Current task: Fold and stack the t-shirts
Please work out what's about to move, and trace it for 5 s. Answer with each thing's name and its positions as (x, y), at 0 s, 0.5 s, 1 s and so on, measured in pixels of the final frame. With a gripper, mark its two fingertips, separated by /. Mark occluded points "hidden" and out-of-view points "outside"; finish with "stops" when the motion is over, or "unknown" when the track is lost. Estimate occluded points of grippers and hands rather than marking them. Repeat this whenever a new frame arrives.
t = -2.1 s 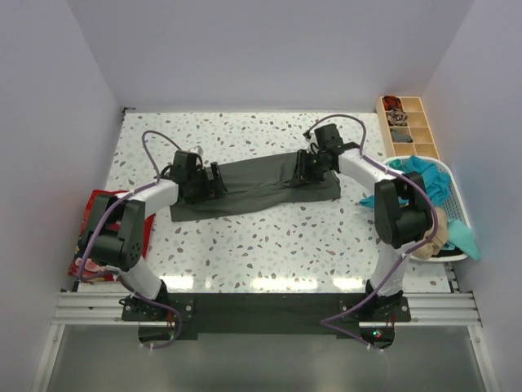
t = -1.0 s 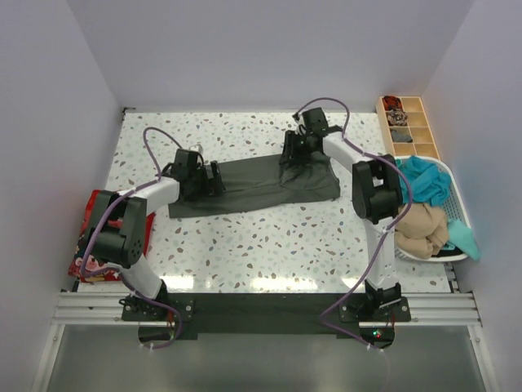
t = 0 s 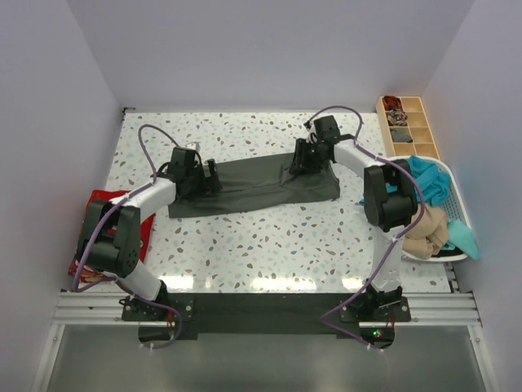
dark grey t-shirt: (257, 185) (257, 185) (257, 185) (257, 185) (270, 189) (272, 202) (272, 203) (272, 203) (264, 189) stops
robot's left gripper: (197, 193)/(221, 188) (197, 194)/(221, 188) (201, 177)/(225, 172) (208, 187)/(231, 183) (250, 222)/(271, 224) (252, 222)/(276, 228) (270, 153)/(292, 160) (289, 153)/(304, 159) (268, 138)/(283, 140) (263, 133)/(280, 136) (242, 143)/(263, 147)
robot's right gripper: (290, 171)/(299, 173) (277, 165)/(286, 166) (296, 163)/(307, 164) (295, 163)/(305, 165) (280, 141)/(290, 143) (271, 137)/(280, 142) (314, 121)/(329, 124) (315, 178)/(331, 180) (294, 205)/(308, 206) (272, 232)/(283, 230) (284, 246)/(291, 243)

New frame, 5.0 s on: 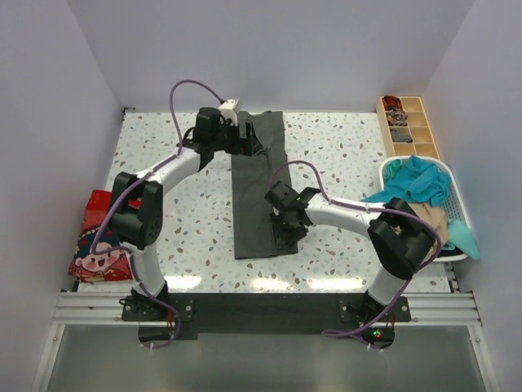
dark grey t-shirt: (263, 187) (263, 187) (263, 187) (263, 187) (263, 187) (262, 182) (262, 174) (261, 165) stops
robot's left gripper: (242, 143)/(263, 147) (221, 169)/(245, 171) (213, 219)/(235, 218) (226, 251)/(245, 249) (241, 250)/(249, 249) (245, 251)/(245, 251) (248, 222)/(248, 222) (241, 199)/(241, 199) (241, 194)/(241, 194) (241, 170)/(245, 169) (226, 163)/(249, 159)
robot's right gripper: (284, 246)/(291, 243) (285, 236)/(305, 227) (294, 231)/(310, 233) (290, 245)/(304, 247) (287, 246)/(292, 248) (289, 248)/(289, 248) (286, 221)/(286, 221) (278, 194)/(278, 194) (285, 183)/(285, 183) (282, 172)/(288, 173) (284, 154)/(295, 156)

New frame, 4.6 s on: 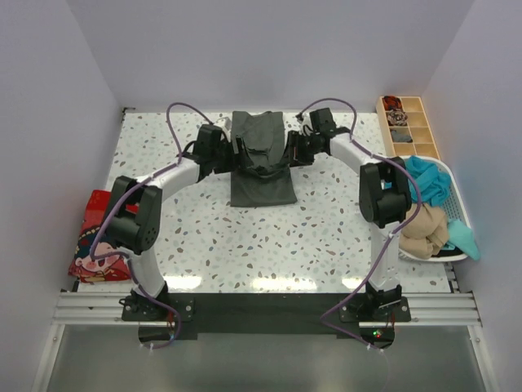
dark grey t-shirt: (261, 161) (261, 161) (261, 162) (262, 174) (264, 189) (264, 189) (264, 190) (264, 191) (263, 197) (261, 208) (261, 206)
robot's left gripper: (234, 167)/(253, 164) (231, 163)/(252, 159) (251, 180)/(266, 176) (242, 195)/(259, 191) (242, 212)/(261, 211) (216, 221)/(239, 221) (218, 225)/(240, 225) (226, 228)/(239, 227) (234, 236)/(234, 236) (235, 260)/(235, 260) (238, 236)/(238, 236)
robot's right gripper: (281, 164)/(290, 165) (281, 158)/(291, 160) (270, 166)/(278, 169) (276, 189)/(284, 192) (280, 200)/(291, 201) (293, 228)/(307, 231) (291, 235)/(303, 239) (274, 234)/(282, 237) (278, 239)/(279, 240) (290, 253)/(290, 253) (288, 240)/(289, 240)

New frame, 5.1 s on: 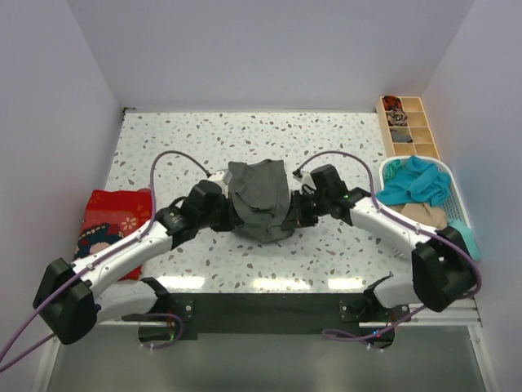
dark grey t-shirt: (260, 201) (259, 193) (257, 187) (256, 186) (256, 186) (256, 186) (256, 183) (256, 179) (255, 178) (255, 178) (251, 181)
robot's left gripper: (242, 222)/(242, 222) (233, 193)/(233, 193) (233, 171)/(233, 171) (207, 164)/(230, 159) (226, 178)/(245, 174) (235, 183)/(253, 179) (241, 163)/(258, 160) (226, 158)/(244, 154) (215, 158)/(234, 155) (220, 173)/(238, 169) (223, 176)/(240, 172)
robot's right gripper: (282, 227)/(283, 227) (278, 189)/(279, 190) (272, 165)/(275, 166) (284, 150)/(294, 154) (256, 178)/(263, 179) (257, 181)/(265, 182) (264, 157)/(271, 159) (274, 153)/(281, 155) (286, 150)/(299, 152) (281, 163)/(292, 165) (268, 177)/(269, 177)

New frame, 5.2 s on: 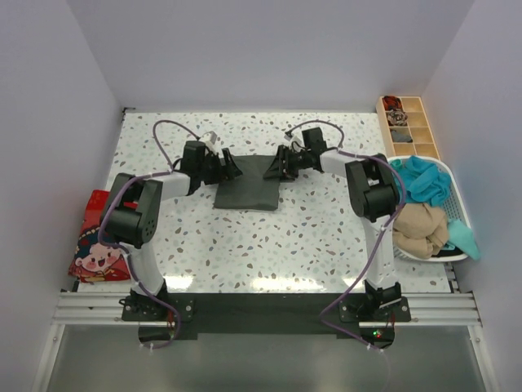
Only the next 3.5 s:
dark grey t-shirt: (249, 183) (249, 183) (262, 187) (264, 173) (201, 136) (157, 132) (147, 125) (147, 127)
robot's left gripper: (224, 177)/(242, 173) (213, 180)/(235, 176) (241, 179)/(253, 179) (252, 159)/(252, 159) (179, 128)/(180, 128) (139, 131)/(139, 131) (124, 118)/(128, 118) (113, 110)/(139, 111)
robot's right gripper: (265, 177)/(270, 180) (279, 165)/(293, 166) (290, 173)/(304, 174) (295, 174)/(310, 175) (293, 173)/(307, 174) (290, 178)/(303, 181) (287, 179)/(300, 182) (286, 178)/(298, 181)

